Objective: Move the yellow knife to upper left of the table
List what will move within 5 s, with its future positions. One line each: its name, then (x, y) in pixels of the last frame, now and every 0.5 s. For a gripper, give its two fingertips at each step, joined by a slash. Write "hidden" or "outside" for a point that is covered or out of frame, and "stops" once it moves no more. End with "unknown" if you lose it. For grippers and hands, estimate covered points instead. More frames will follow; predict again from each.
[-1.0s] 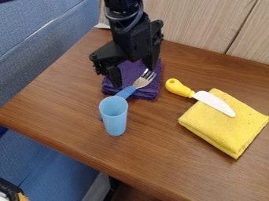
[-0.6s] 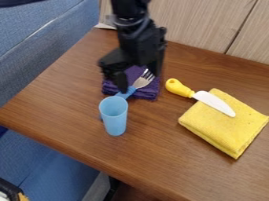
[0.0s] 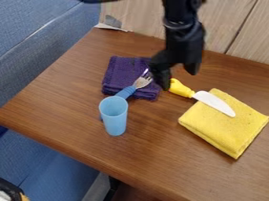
yellow-handled toy knife: (199, 97) (199, 97) (199, 97) (200, 97) (203, 66) (201, 33) (171, 23) (157, 37) (154, 46) (155, 46) (156, 45)
black robot gripper: (167, 90)/(194, 75) (179, 95)/(203, 82) (177, 99)/(197, 87) (179, 98)/(193, 90) (184, 69)/(195, 60) (182, 38)/(192, 30) (154, 29)/(160, 22) (141, 42)/(148, 34) (140, 50)/(146, 43) (137, 52)/(147, 41) (136, 53)/(147, 40)

